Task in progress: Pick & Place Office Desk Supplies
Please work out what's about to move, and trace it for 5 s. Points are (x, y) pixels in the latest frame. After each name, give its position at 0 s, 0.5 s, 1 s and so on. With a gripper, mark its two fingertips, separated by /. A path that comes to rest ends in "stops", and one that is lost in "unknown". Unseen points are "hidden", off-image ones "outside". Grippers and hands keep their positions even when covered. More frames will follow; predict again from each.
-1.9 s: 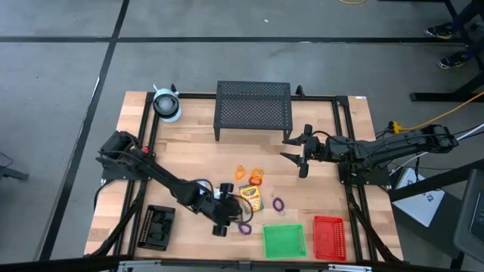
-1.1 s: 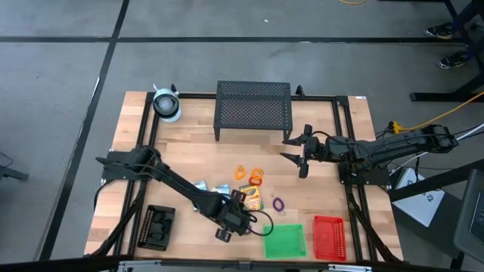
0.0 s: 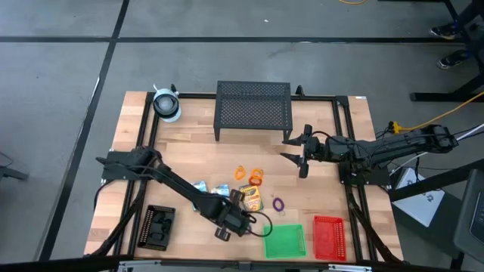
black perforated metal shelf: (253, 107) (253, 107) (253, 107) (253, 107) (253, 107) (253, 107) (253, 107) (252, 107) (245, 108) stops
black binder clip: hidden (228, 228) hidden hidden hidden hidden hidden (159, 220) stops
robot's left gripper: (239, 213)/(239, 213) (224, 215)/(224, 215) (178, 220)/(178, 220) (161, 221)/(161, 222) (161, 217)/(164, 223) (173, 209)/(176, 218) (198, 172)/(201, 180) (204, 158)/(204, 165) (204, 156)/(204, 162) (203, 150)/(204, 156) (204, 151)/(204, 157)
robot's right gripper: (280, 153)/(282, 142) (280, 153)/(282, 143) (280, 153)/(282, 143) (280, 153)/(282, 143) (280, 153)/(282, 143) (280, 153)/(282, 143) (281, 144)/(284, 134) (279, 141)/(283, 131) (265, 156)/(267, 146) (258, 165)/(260, 155) (267, 152)/(271, 142)

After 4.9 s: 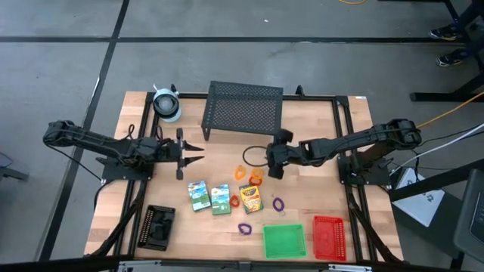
purple hair tie: (278, 204) (278, 204) (278, 204) (278, 204) hidden hidden hidden (263, 201) hidden hidden hidden
robot's right gripper: (265, 157)/(268, 147) (271, 141)/(276, 132) (264, 166)/(265, 156) (270, 188)/(272, 177) (278, 202)/(280, 192) (279, 197)/(281, 192) (275, 193)/(275, 193) (259, 202)/(259, 202) (286, 232)/(286, 232) (315, 230)/(315, 230) (323, 229)/(323, 229)

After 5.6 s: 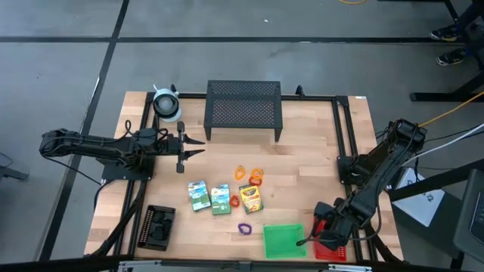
orange hair tie: (257, 174) (257, 174) (257, 174) (257, 174) (257, 174) (257, 174) (257, 174) (256, 174) hidden (273, 154) (283, 157)
robot's left gripper: (205, 143)/(205, 148) (205, 143)/(205, 148) (205, 143)/(205, 149) (205, 154)/(204, 159) (203, 158)/(202, 164) (203, 159)/(202, 164) (203, 159)/(202, 164) (204, 156)/(203, 162) (204, 157)/(203, 162) (202, 161)/(201, 166) (202, 161)/(201, 166)
robot's right gripper: (327, 232)/(328, 229) (320, 233)/(324, 223) (288, 188)/(292, 180) (267, 159)/(272, 153) (261, 166)/(265, 160) (259, 171)/(264, 166) (260, 173)/(264, 168) (259, 172)/(262, 169) (258, 160)/(258, 159) (279, 151)/(280, 150) (288, 156)/(288, 156)

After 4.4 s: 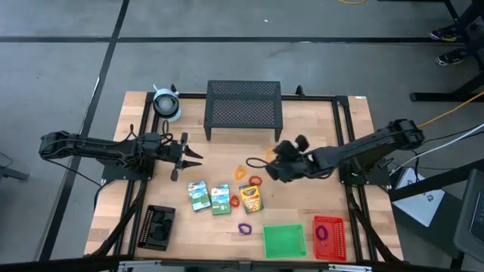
orange hair tie: (271, 153) (281, 156) (293, 162) hidden hidden hidden hidden hidden (324, 236) stops
robot's left gripper: (203, 159)/(202, 164) (202, 161)/(201, 166) (203, 157)/(202, 162) (203, 160)/(202, 165) (202, 165)/(201, 170) (201, 168)/(199, 173) stops
robot's right gripper: (274, 150)/(275, 150) (284, 155)/(284, 155) (299, 160)/(299, 160) (302, 171)/(302, 171) (311, 195)/(312, 195) (331, 225)/(331, 225) (330, 232)/(331, 231) (324, 232)/(332, 227) (297, 215)/(304, 208) (255, 182)/(261, 176) (256, 170)/(260, 163)

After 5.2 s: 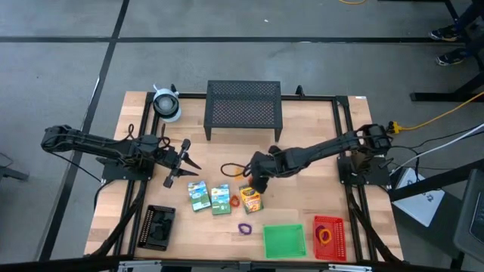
red hair tie: (256, 181) hidden hidden hidden (279, 191) (307, 224) (332, 235) hidden (333, 240) stops
robot's right gripper: (256, 173)/(260, 166) (257, 180)/(261, 174) (258, 176)/(259, 176) (256, 170)/(256, 170) (286, 193)/(286, 193) (313, 224)/(314, 224) (338, 236)/(338, 236) (336, 237)/(336, 237) (327, 239)/(334, 233) (295, 214)/(300, 205) (270, 169)/(279, 162)

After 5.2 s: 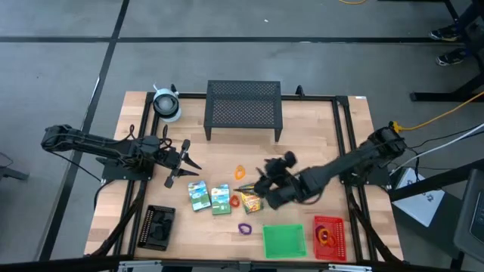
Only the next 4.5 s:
orange hair tie: (240, 172) (240, 172) hidden hidden hidden (228, 178) (252, 205) (281, 226) (309, 236) (311, 237)
robot's right gripper: (256, 168)/(264, 160) (238, 165)/(244, 158) (237, 169)/(243, 162) (243, 170)/(247, 164) (233, 168)/(233, 167) (229, 172)/(229, 172) (249, 198)/(249, 197) (285, 223)/(285, 223) (317, 235)/(317, 235) (317, 236)/(317, 236)

